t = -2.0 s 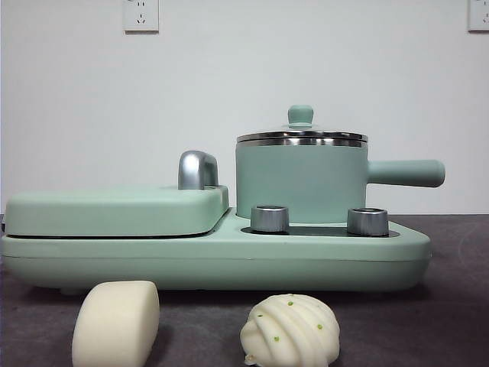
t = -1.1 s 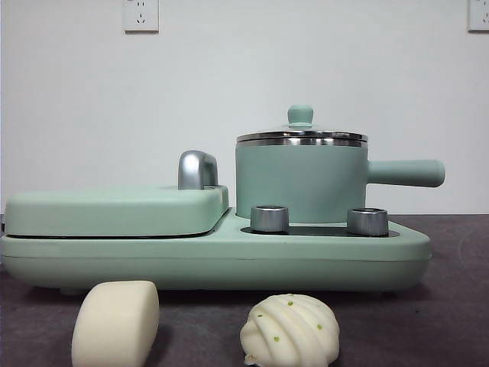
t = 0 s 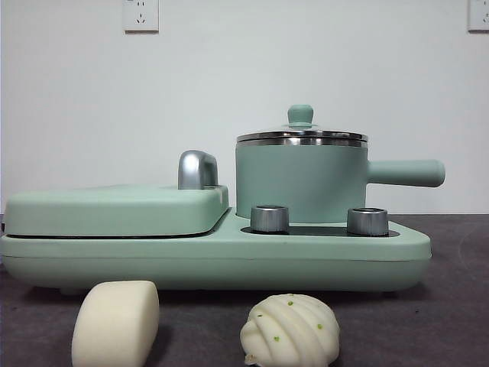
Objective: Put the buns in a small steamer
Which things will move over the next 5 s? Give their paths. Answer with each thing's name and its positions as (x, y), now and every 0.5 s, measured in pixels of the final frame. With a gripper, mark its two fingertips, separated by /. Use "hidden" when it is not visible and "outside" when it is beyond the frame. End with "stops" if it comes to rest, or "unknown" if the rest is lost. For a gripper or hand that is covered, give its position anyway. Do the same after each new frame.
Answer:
glass lid with green knob: (302, 128) (302, 128) (302, 128) (302, 128) (302, 128) (302, 128) (302, 128) (302, 128) (301, 121) (287, 89) (223, 36)
left gripper: outside (75, 20)/(70, 25) (116, 5)/(100, 16) (202, 17)/(179, 34) (283, 59)/(257, 75) (316, 88)/(290, 99) (321, 106)/(297, 117) (320, 116)/(299, 124) (316, 108)/(304, 114) (301, 68)/(289, 74) (235, 13)/(221, 17)

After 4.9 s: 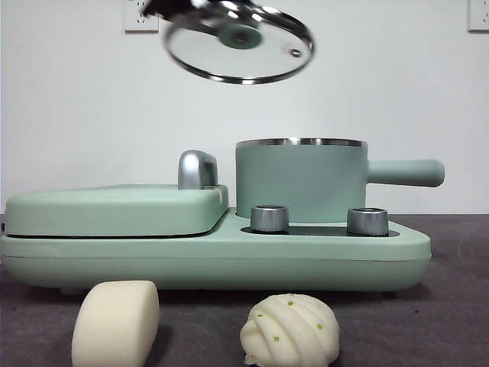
glass lid with green knob: (240, 43) (159, 13) (91, 28) (44, 37) (38, 37) stops
plain white bun: (116, 326) (116, 326) (116, 326) (116, 326) (116, 326) (137, 294) (220, 132) (283, 40) (283, 101) hidden hidden
left gripper: (251, 17)/(238, 21) (175, 0)/(157, 0) (102, 1)/(83, 4) (53, 2)/(32, 7) (48, 2)/(27, 7) stops
right gripper: outside outside outside (125, 188)/(171, 180) (76, 322)/(129, 287) (112, 320)/(155, 289) (202, 132)/(248, 138) (265, 32)/(311, 53) (267, 97)/(308, 104) (263, 163)/(303, 162) (256, 84)/(300, 98)

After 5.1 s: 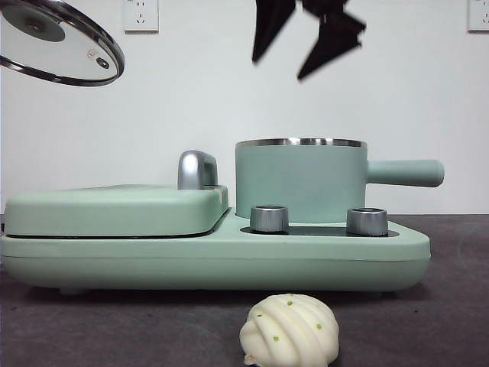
swirled bun with green specks: (290, 333) (290, 333) (290, 333) (290, 333) (290, 333) (306, 316) (355, 83) (329, 9) (310, 112) hidden hidden
right gripper: (254, 61)/(300, 78) (247, 3)/(294, 28) (276, 58)/(321, 83) (300, 226)/(349, 199) (268, 328)/(308, 295) (286, 339)/(320, 304) (335, 81)/(391, 85) (308, 4)/(357, 17) (291, 118)/(332, 119) (291, 147)/(328, 149) (276, 27)/(319, 45)

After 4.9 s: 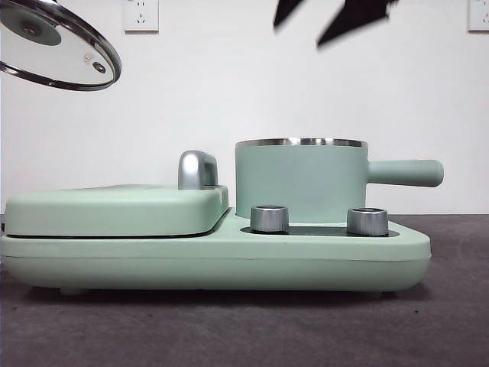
glass lid with green knob: (34, 43) (39, 40) (84, 39) (178, 60) (255, 99) (295, 116) (300, 121) (300, 124) (301, 126) stops
left gripper: (44, 7)/(23, 11) (48, 4)/(27, 9) (97, 7)/(77, 11) (195, 35)/(178, 40) (271, 78)/(256, 85) (310, 98)/(296, 105) (315, 107)/(302, 114) (315, 113)/(302, 120) (316, 116)/(303, 122) stops
right gripper: (276, 27)/(319, 45) outside (408, 8)/(437, 37) (486, 21)/(487, 54) outside outside outside outside outside outside outside

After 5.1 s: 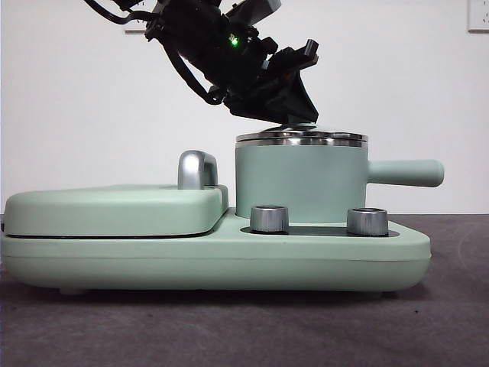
left gripper: (317, 119)/(304, 124) (318, 118)/(294, 124) (289, 104)/(257, 118) (198, 80)/(161, 104) (114, 80)/(75, 108) (43, 90)/(4, 120) (10, 109)/(0, 134) (8, 103)/(0, 129) (6, 110)/(0, 135) outside outside
right gripper: outside outside outside outside (393, 74)/(440, 125) (343, 105)/(391, 153) (358, 120)/(389, 111) (353, 113)/(384, 104) stops

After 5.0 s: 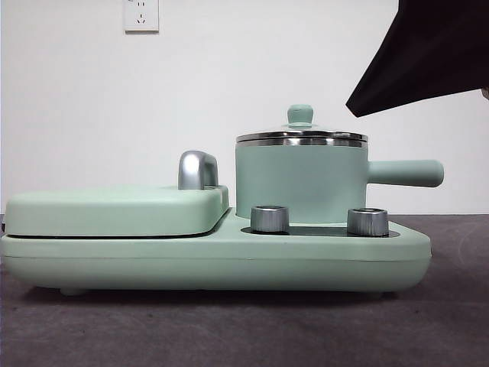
right gripper: (351, 112)/(384, 103) (359, 95)/(391, 87) (374, 63)/(403, 57) outside outside outside outside outside outside outside outside

